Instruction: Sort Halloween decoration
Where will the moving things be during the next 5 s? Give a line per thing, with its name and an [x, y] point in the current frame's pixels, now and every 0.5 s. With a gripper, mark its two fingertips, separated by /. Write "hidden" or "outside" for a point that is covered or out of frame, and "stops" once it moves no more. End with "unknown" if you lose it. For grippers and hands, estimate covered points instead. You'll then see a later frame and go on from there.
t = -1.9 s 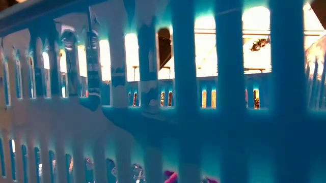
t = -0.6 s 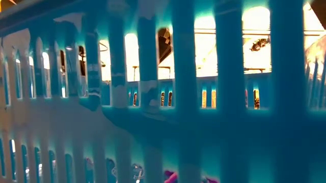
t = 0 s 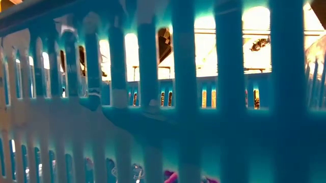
left gripper: [64, 91]/[78, 91] [65, 91]/[77, 92] [66, 92]/[75, 93] [66, 92]/[73, 93] [66, 91]/[72, 93] [85, 83]/[91, 85] [98, 79]/[104, 80] [87, 57]/[94, 58] outside outside outside
right gripper: [151, 67]/[156, 68] [151, 67]/[156, 68] [151, 67]/[156, 68] [151, 67]/[156, 68] [151, 67]/[156, 68] [151, 67]/[156, 68] [151, 67]/[156, 68] [151, 67]/[156, 68] [161, 61]/[166, 63] [174, 54]/[179, 56] [186, 48]/[191, 50]

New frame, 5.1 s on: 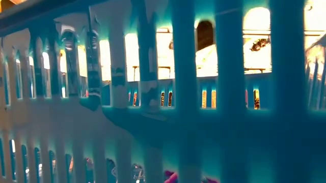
left gripper: outside outside outside outside [93, 66]/[111, 68] [90, 69]/[107, 73] [86, 73]/[102, 80] [84, 78]/[99, 85] [86, 82]/[100, 88] [88, 86]/[101, 90] [90, 90]/[102, 92]
right gripper: [188, 52]/[193, 53] [249, 62]/[254, 65] [254, 74]/[263, 76] [256, 82]/[271, 83] [257, 86]/[275, 86] stops

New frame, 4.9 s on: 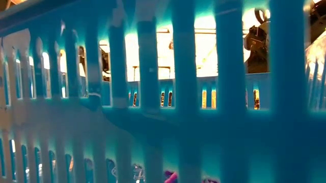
left gripper: [90, 90]/[102, 92] [92, 91]/[100, 93] [92, 90]/[98, 91] [90, 83]/[97, 85] outside outside outside outside [47, 62]/[56, 62] [59, 79]/[71, 79] [63, 92]/[74, 90]

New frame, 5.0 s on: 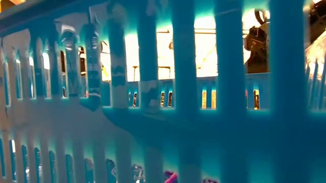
left gripper: [63, 92]/[74, 90] [63, 94]/[75, 93] [63, 95]/[75, 94] [63, 95]/[73, 95] [64, 95]/[71, 95] [64, 93]/[71, 94] [70, 89]/[77, 89] [98, 76]/[103, 75] [125, 62]/[130, 61] [134, 53]/[138, 52] [164, 49]/[168, 47]

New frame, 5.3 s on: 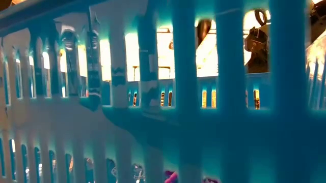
left gripper: [195, 47]/[199, 44] [235, 48]/[241, 49] [265, 64]/[272, 65] [273, 66]/[281, 66] [273, 64]/[286, 65] [273, 62]/[291, 63] [273, 62]/[291, 62] [243, 76]/[260, 76] [181, 91]/[197, 91] [135, 86]/[152, 86] [103, 89]/[121, 90]

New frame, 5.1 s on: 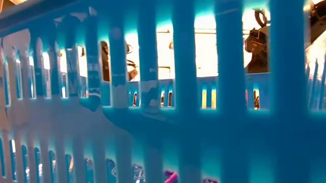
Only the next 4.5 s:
left gripper: [97, 90]/[115, 91] [90, 91]/[106, 93] [91, 93]/[103, 94] [92, 93]/[100, 94] [93, 93]/[99, 94] [98, 90]/[104, 91] [110, 86]/[116, 87] [130, 73]/[135, 72] outside outside

